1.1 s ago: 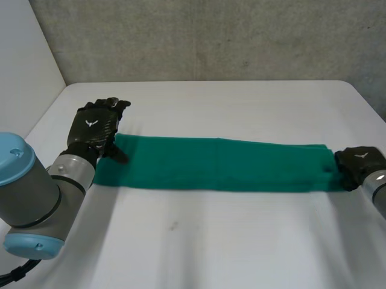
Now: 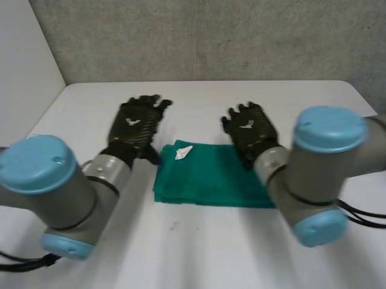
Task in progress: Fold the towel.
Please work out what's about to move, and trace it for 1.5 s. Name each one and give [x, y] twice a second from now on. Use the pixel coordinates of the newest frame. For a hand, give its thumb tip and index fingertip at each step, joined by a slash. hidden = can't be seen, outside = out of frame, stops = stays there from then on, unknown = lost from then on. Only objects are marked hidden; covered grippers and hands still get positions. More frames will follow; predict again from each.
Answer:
green towel: [218, 175] [220, 174] [220, 175] [195, 177]
left robot hand: [158, 162]/[171, 102] [184, 182]/[200, 133] [157, 194]/[172, 139] [134, 166]/[138, 108]
right robot hand: [247, 167]/[224, 119] [282, 198]/[269, 164] [268, 163]/[253, 136] [186, 172]/[170, 149]

